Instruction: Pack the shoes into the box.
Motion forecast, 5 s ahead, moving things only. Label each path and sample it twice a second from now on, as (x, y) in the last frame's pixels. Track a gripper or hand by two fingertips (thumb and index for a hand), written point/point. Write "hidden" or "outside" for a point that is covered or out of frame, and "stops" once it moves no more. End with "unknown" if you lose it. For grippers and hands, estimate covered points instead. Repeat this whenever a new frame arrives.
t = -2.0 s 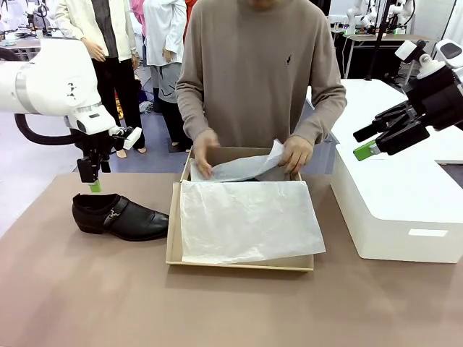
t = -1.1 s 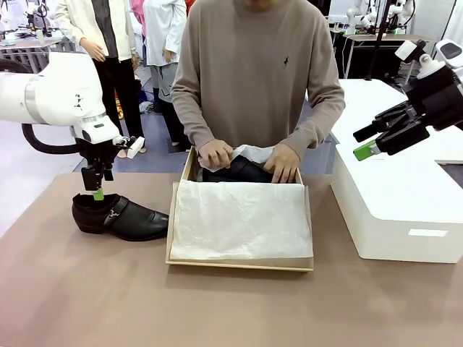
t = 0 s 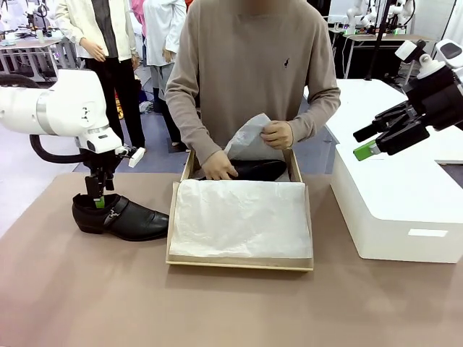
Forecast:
black leather shoe: (119, 218) (119, 218) (119, 218) (120, 216) (121, 214) (115, 196) (109, 183) (107, 179) (109, 175) (112, 155) (116, 152)
white tissue paper: (251, 147) (253, 145) (250, 145) (249, 147) (244, 164) (241, 171) stops
hand on the left: (237, 175)/(230, 182) (230, 143)/(229, 162) (249, 160)/(255, 176) (249, 162)/(256, 176) (220, 156)/(222, 165) (233, 159)/(228, 176) (241, 147)/(232, 167) (241, 122)/(236, 136) (227, 113)/(224, 124) (207, 145)/(202, 153) outside
hand on the right: (266, 125)/(263, 131) (275, 123)/(269, 129) (271, 119)/(267, 125) (271, 122)/(267, 129) (275, 154)/(277, 166) (272, 169)/(281, 182) (244, 157)/(249, 177) (256, 147)/(265, 172) (303, 132)/(307, 143) (300, 168)/(304, 173) outside
robot's left gripper: (101, 205)/(111, 189) (101, 211)/(111, 196) (103, 213)/(111, 202) (106, 211)/(108, 207) (106, 208)/(107, 208) (97, 191)/(98, 191) (87, 180)/(87, 179) (86, 178)/(85, 178) (88, 176)/(87, 176) (93, 154)/(92, 154) (107, 147)/(106, 147)

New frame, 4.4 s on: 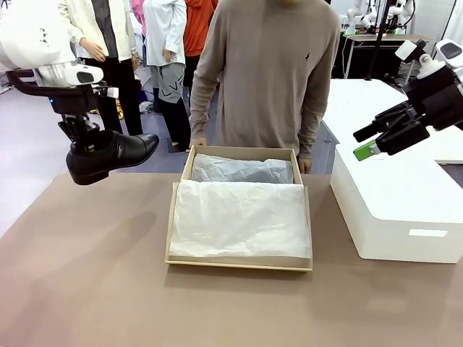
black leather shoe: (111, 155) (115, 152) (120, 149) (133, 143) (155, 137) (163, 136) (167, 136) (187, 136) (206, 137) (210, 140) (222, 143)
robot's left gripper: (91, 157)/(91, 156) (105, 148)/(104, 148) (106, 150)/(105, 150) (118, 146)/(117, 146) (144, 138)/(142, 139) (150, 140)/(149, 140) (152, 141)/(151, 141) (186, 138)/(185, 139) (213, 141)/(212, 142) (212, 143)/(211, 144) (228, 147)/(228, 148)

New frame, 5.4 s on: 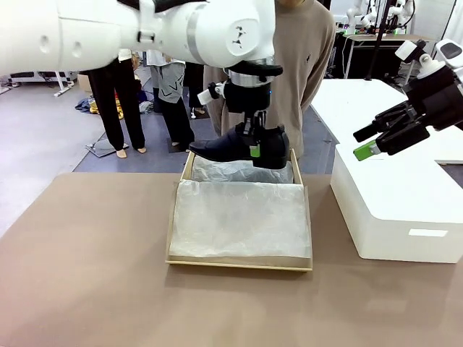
black leather shoe: (242, 147) (241, 147) (241, 148) (243, 149) (244, 155) (245, 161) (246, 166) (249, 169) (248, 174) (246, 184) (246, 184)
robot's left gripper: (254, 152)/(254, 153) (260, 154)/(260, 155) (258, 155)/(258, 155) (260, 154)/(260, 155) (265, 161)/(265, 162) (265, 166)/(265, 167) (267, 171)/(267, 172) (270, 175)/(270, 176) (268, 178)/(267, 179) (268, 160)/(268, 171) (261, 141)/(262, 158)

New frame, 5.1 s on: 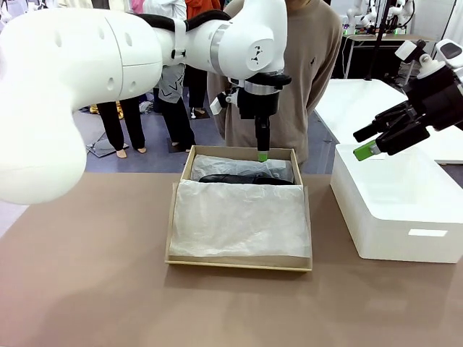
hand on the right: outside outside outside outside outside outside (279, 145)/(283, 155) (266, 159)/(272, 169) (248, 176)/(257, 185) (253, 184)/(261, 191) (247, 216)/(253, 236)
robot's left gripper: (261, 141)/(261, 158) (265, 139)/(265, 157) (265, 139)/(264, 157) (253, 128)/(242, 144) (228, 115)/(199, 126) (211, 125)/(176, 130) (211, 125)/(177, 130) (191, 122)/(157, 122) (138, 124)/(121, 117) (123, 129)/(116, 120) (127, 128)/(118, 120)

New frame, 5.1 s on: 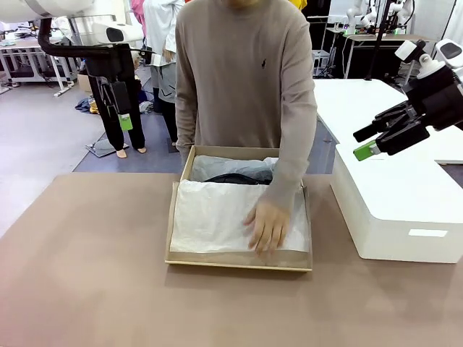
white tissue paper: (240, 217) (237, 196) (247, 158) (242, 171) stops
hand on the left: outside (190, 160)/(185, 168) (218, 122)/(229, 108) (213, 153)/(211, 158) (225, 144)/(219, 153) (228, 105)/(227, 117) (210, 147)/(205, 155) outside outside outside outside
hand on the right: (245, 223)/(250, 247) (246, 178)/(254, 186) (245, 140)/(242, 145) (250, 153)/(248, 160) (255, 140)/(265, 154) (292, 117)/(299, 125) (301, 166)/(304, 172) outside outside outside outside
robot's left gripper: (127, 129)/(119, 120) (116, 130)/(123, 116) (98, 150)/(116, 132) (99, 149)/(117, 132) (99, 151)/(112, 138) (100, 150)/(105, 146) (107, 150)/(107, 150) (105, 149)/(105, 149) (116, 160)/(116, 160) (131, 179)/(131, 179) (141, 192)/(141, 192)

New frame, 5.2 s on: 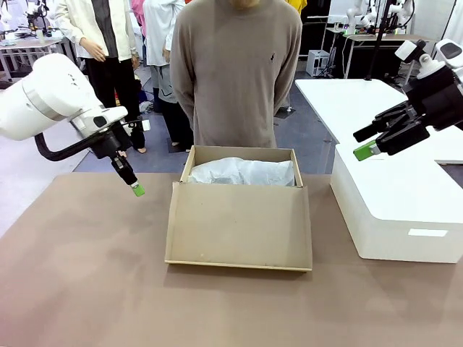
robot's left gripper: (142, 193)/(142, 193) (142, 192)/(142, 192) (154, 200)/(154, 200) (166, 209)/(166, 209) (167, 213)/(167, 213) (167, 212)/(167, 212) (170, 215)/(170, 215) (174, 218)/(174, 218) (178, 223)/(178, 223) (178, 224)/(178, 224) (177, 218)/(177, 218)

